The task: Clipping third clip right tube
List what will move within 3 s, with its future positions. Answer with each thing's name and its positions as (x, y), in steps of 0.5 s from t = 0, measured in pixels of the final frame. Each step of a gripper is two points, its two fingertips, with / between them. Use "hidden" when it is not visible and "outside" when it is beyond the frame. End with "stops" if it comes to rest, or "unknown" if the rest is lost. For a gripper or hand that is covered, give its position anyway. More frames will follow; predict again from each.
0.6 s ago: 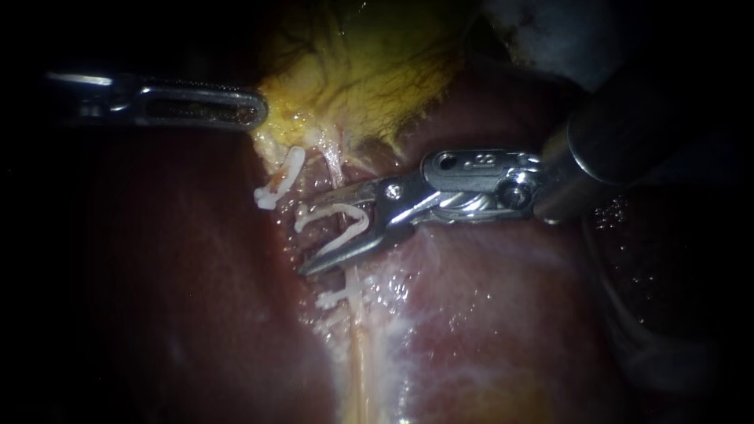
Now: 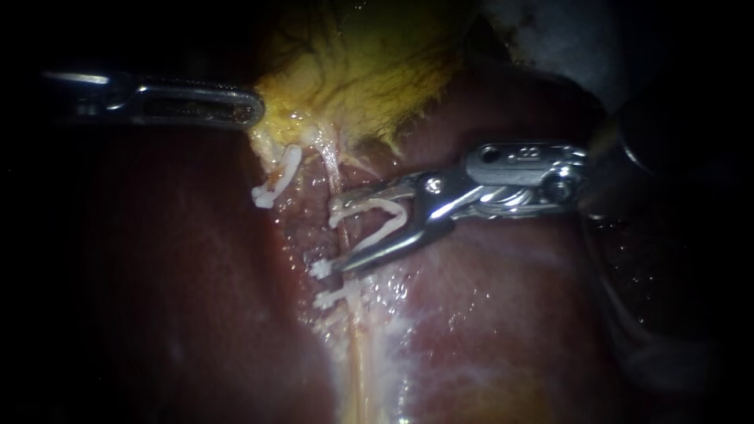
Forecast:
white surgical clip: (371, 224) (398, 200) (378, 198) (356, 198) (337, 199) (327, 198) (323, 198)
right gripper: (329, 269)/(329, 201) (364, 240)/(363, 180) (348, 227)/(345, 183) (324, 224)/(318, 184) (299, 224)/(295, 188) (285, 219)/(284, 194) (278, 216)/(282, 198)

